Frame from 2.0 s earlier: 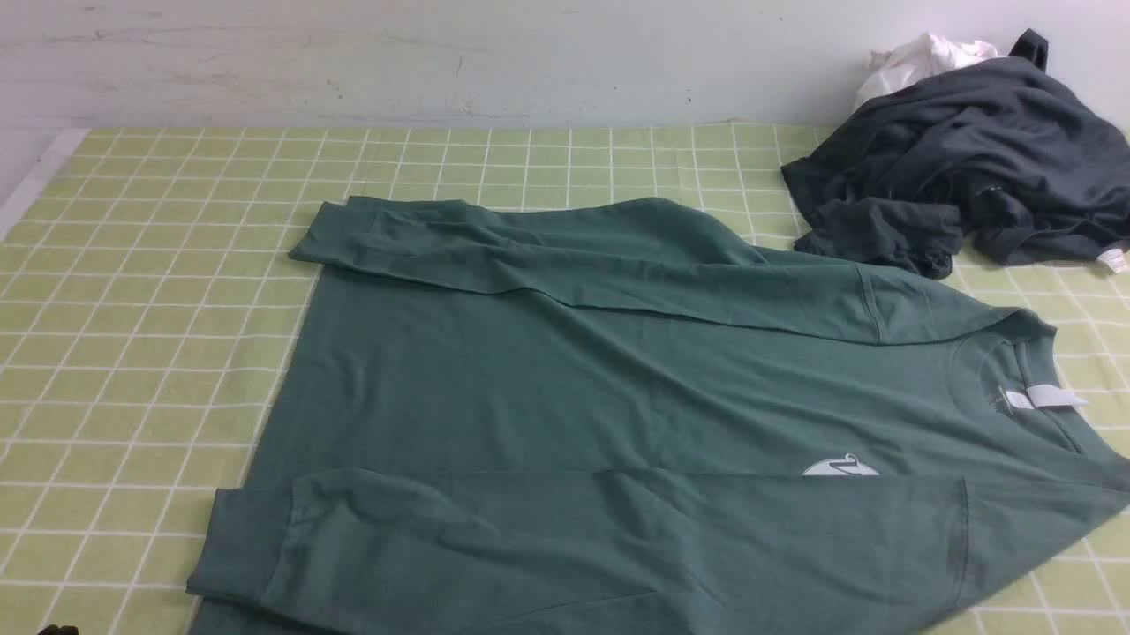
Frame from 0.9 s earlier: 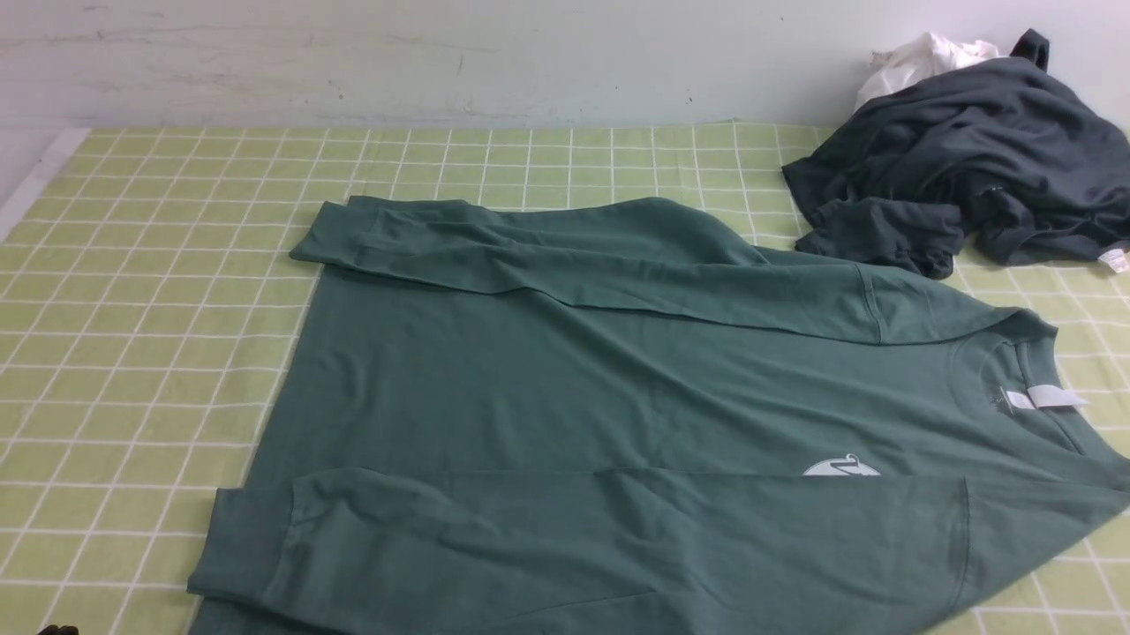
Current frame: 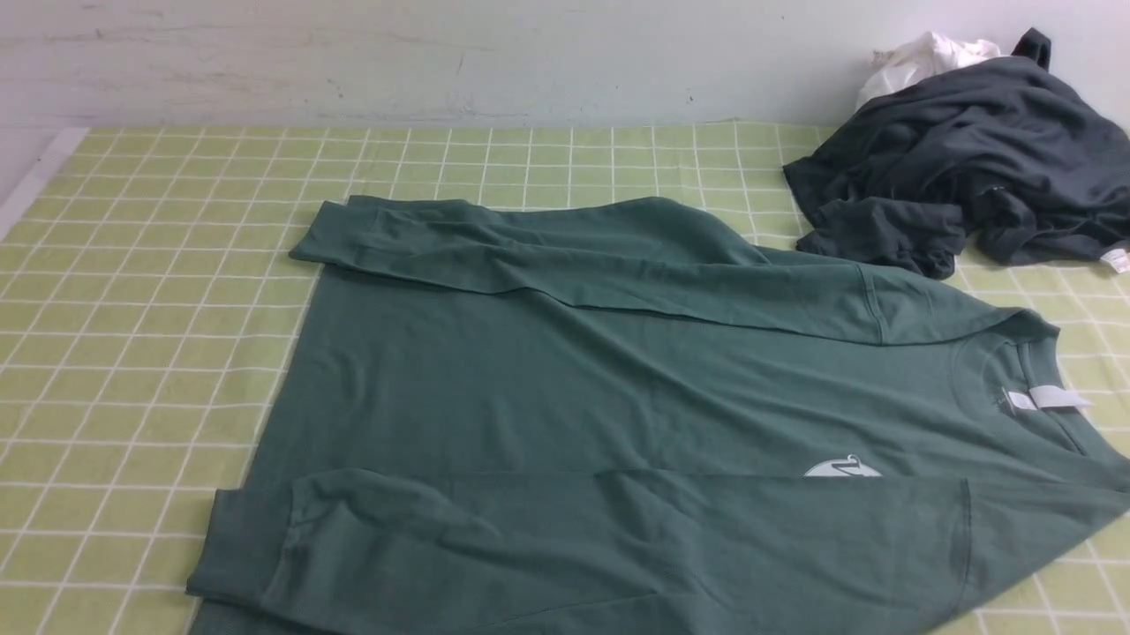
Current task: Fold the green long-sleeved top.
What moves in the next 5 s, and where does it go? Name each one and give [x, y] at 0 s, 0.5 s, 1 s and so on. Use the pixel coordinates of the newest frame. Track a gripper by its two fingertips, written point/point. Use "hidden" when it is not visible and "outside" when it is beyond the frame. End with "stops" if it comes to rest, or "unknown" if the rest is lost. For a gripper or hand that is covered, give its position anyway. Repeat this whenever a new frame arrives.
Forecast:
robot's left gripper: outside outside [187, 458]/[187, 458] [195, 494]/[257, 498] [237, 481]/[244, 481] [230, 445]/[242, 445] [212, 492]/[258, 495] [275, 354]/[275, 354] [335, 174]/[335, 174] [283, 197]/[329, 202] [307, 239]/[321, 238]
robot's right gripper: outside outside [946, 468]/[946, 467] [837, 479]/[837, 478] [828, 481]/[829, 481] [828, 481]/[829, 481] [828, 481]/[828, 481] [828, 474]/[828, 474] [828, 473]/[829, 473] [825, 475]/[825, 475] [817, 498]/[818, 497]

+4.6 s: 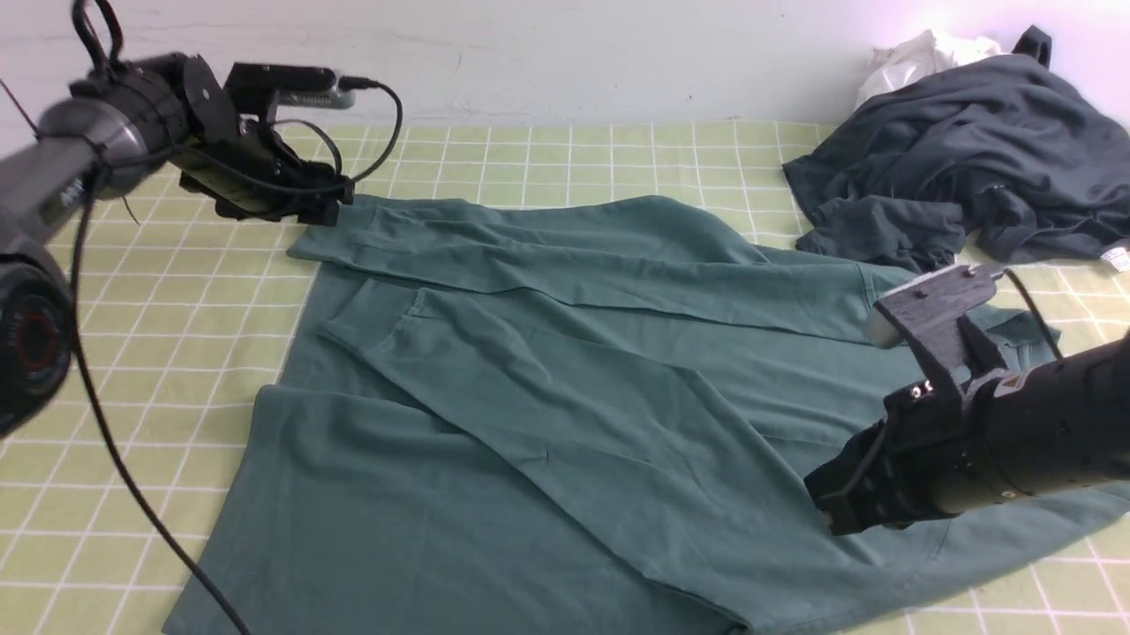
robot's left gripper: [288, 211]/[333, 214] [312, 231]/[315, 230] [305, 194]/[306, 195] [250, 387]/[272, 394] [234, 439]/[288, 448] [289, 497]/[334, 498] [299, 406]/[301, 407] [240, 435]/[242, 436] [292, 420]/[296, 421] [248, 383]/[297, 398] [232, 307]/[266, 317]
robot's right gripper: [821, 488]/[821, 487] [817, 498]/[818, 498] [826, 502]/[826, 502] [835, 479]/[835, 478] [833, 495]/[833, 494] [909, 425]/[910, 425] [906, 426]/[907, 426] [908, 428]/[909, 428] [917, 296]/[940, 292] [860, 298]/[904, 292] [898, 285]/[899, 284]

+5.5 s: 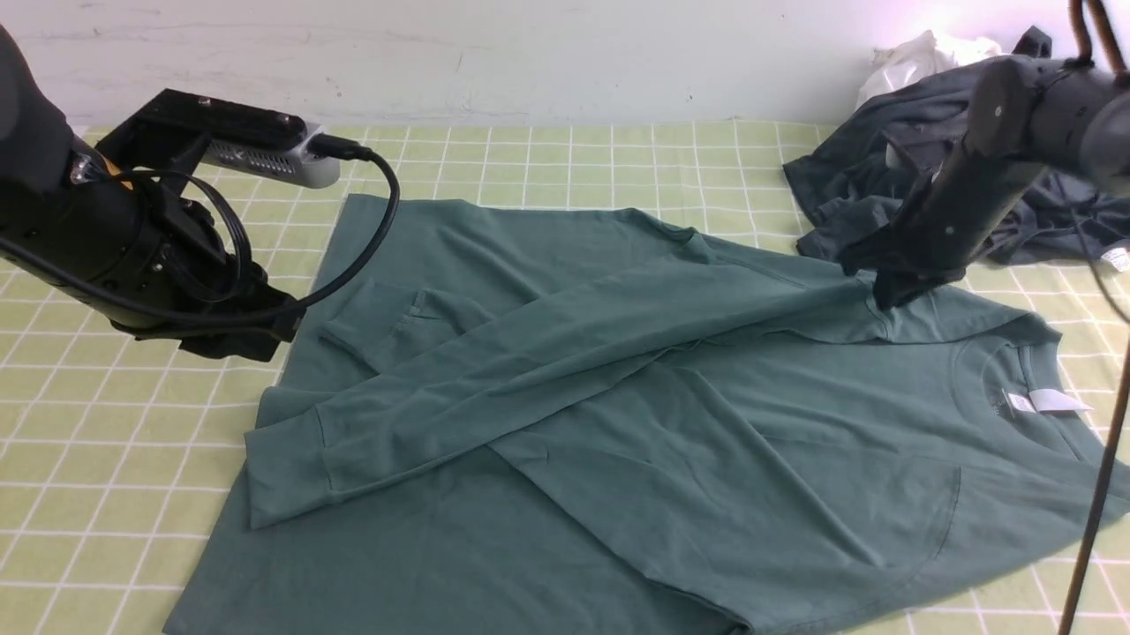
robot's left gripper: [234, 334]/[266, 343] [236, 330]/[266, 339] [235, 334]/[266, 343] [252, 366]/[282, 376] [282, 498]/[332, 512] [332, 477]/[365, 483] [274, 449]/[277, 450] [192, 463]/[248, 503] [237, 602]/outside [217, 615]/[217, 616] [197, 578]/[197, 578]
robot's right gripper: [881, 304]/[892, 302] [872, 329]/[880, 327] [952, 282]/[954, 282] [908, 245]/[943, 244] [846, 268]/[851, 266] [802, 369]/[802, 368] [800, 366]/[801, 365] [796, 385]/[797, 384] [786, 384]/[786, 383] [781, 380]/[782, 379] [788, 448]/[788, 446]

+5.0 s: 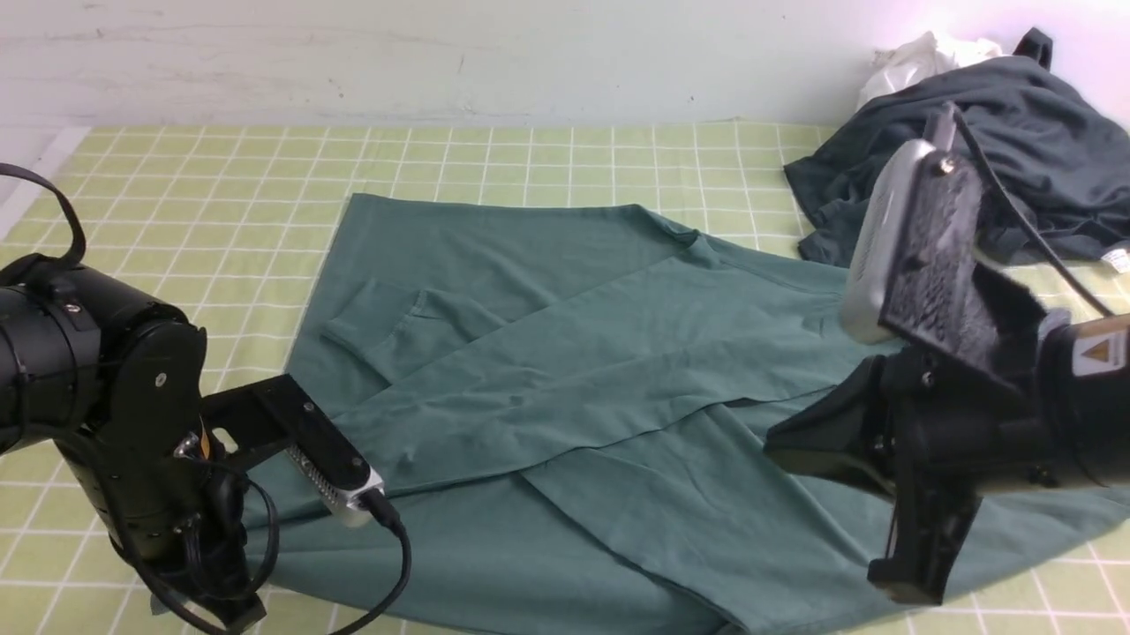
green long-sleeved top: [625, 436] [625, 436] [627, 428] [640, 375] [653, 321] [664, 304] [671, 300] stops
robot's left gripper: [197, 578]/[197, 578] [202, 572]/[202, 572] [202, 572]/[202, 572] [206, 544]/[206, 545] [289, 222]/[289, 222] [351, 201]/[359, 205] [320, 104]/[363, 119] [401, 192]/[401, 192] [421, 254]/[421, 254] [420, 315]/[420, 315] [310, 415]/[310, 415]
robot's right gripper: [783, 445]/[783, 444] [908, 593]/[907, 541] [938, 600]/[939, 561] [938, 561]/[939, 558] [930, 274]/[931, 272] [860, 230]/[868, 222] [812, 193]/[828, 183] [679, 232]/[679, 232] [744, 167]/[747, 166] [786, 356]/[790, 355] [922, 336]/[926, 335]

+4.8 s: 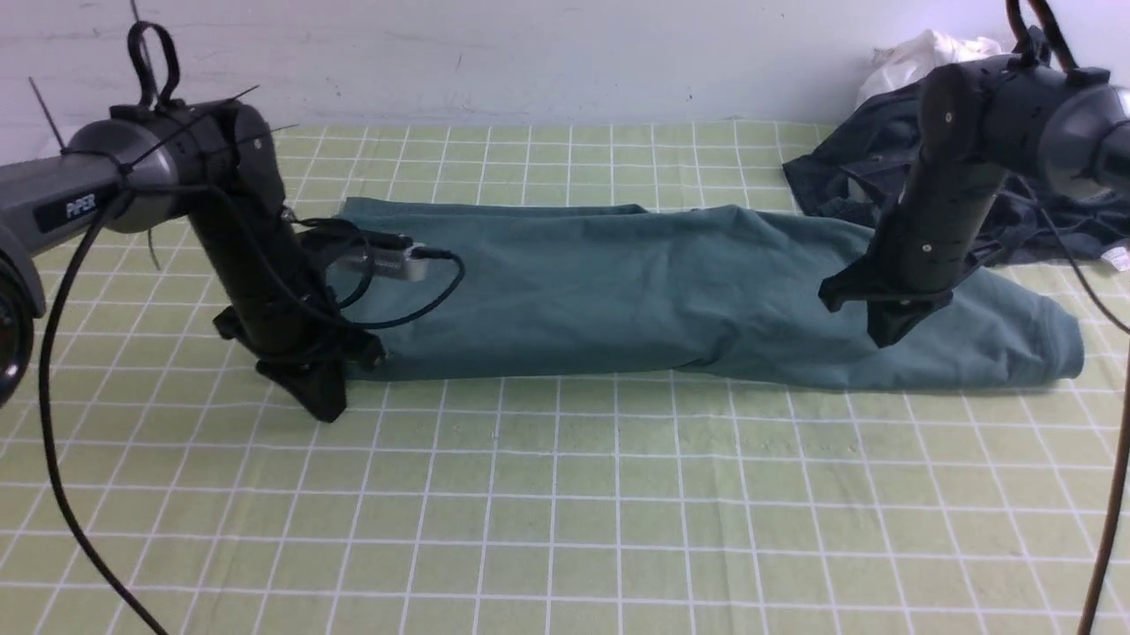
green long-sleeved top: [671, 298] [671, 298] [671, 298] [672, 293] [675, 279] [664, 275] [595, 309] [578, 312] stops
robot's left gripper: [331, 412]/[331, 412] [276, 292]/[276, 292] [106, 84]/[106, 84] [159, 381]/[159, 381] [165, 378]/[165, 378] [172, 377]/[172, 377] [194, 381]/[194, 381] [194, 381]/[194, 381] [168, 354]/[168, 354] outside outside
robot's right gripper: [879, 340]/[883, 339] [1032, 276]/[1038, 276] [1038, 365]/[1091, 374] [1025, 371]/[1046, 376] outside [692, 16]/[695, 17] [434, 231]/[452, 226] [443, 150]/[467, 141] [441, 306]/[441, 306] [691, 233]/[691, 233] [780, 213]/[780, 213]

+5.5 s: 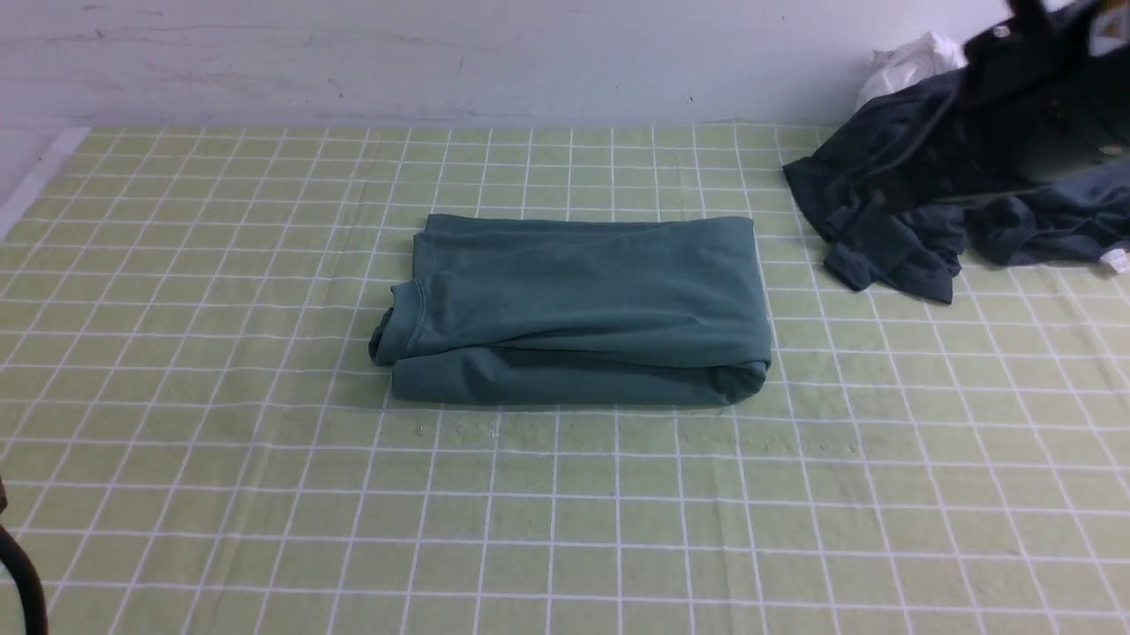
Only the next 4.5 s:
robot's left gripper: outside outside outside outside outside outside outside [16, 594]/[16, 594] outside outside
robot's right gripper: [900, 171]/[900, 171] [1054, 420]/[1054, 420] outside outside outside stops

